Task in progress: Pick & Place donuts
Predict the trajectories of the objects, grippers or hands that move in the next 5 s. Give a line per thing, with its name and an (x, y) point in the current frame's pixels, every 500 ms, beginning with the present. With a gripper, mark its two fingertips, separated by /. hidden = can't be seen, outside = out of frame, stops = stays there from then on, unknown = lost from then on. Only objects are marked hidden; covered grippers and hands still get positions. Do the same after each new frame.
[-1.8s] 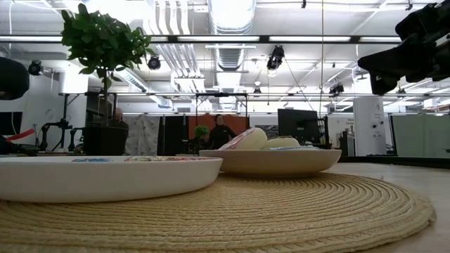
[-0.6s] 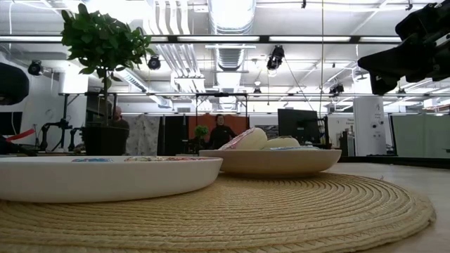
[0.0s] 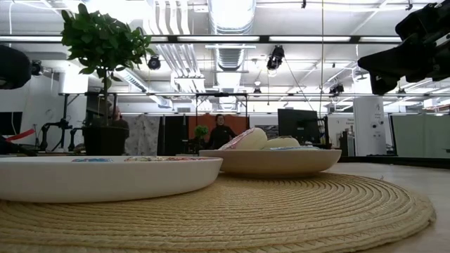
chocolate donut with sprinkles: hidden hidden hidden hidden (88, 155) (89, 168) (88, 170) stops
robot's left gripper: outside outside (90, 108)/(34, 97) (117, 121)/(76, 115) (117, 143)/(76, 141) (117, 159)/(76, 160) (122, 158)/(67, 158) (121, 79)/(67, 52) outside outside outside

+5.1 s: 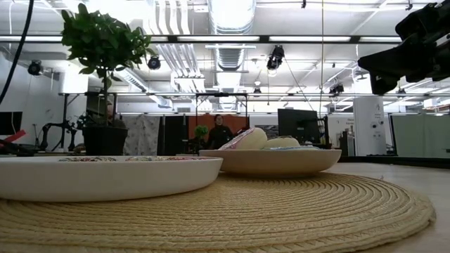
robot's left gripper: outside outside outside outside (128, 9)/(128, 9) (119, 33)/(119, 33) (111, 49)/(111, 49) (106, 60)/(106, 60) (104, 60)/(103, 60) stops

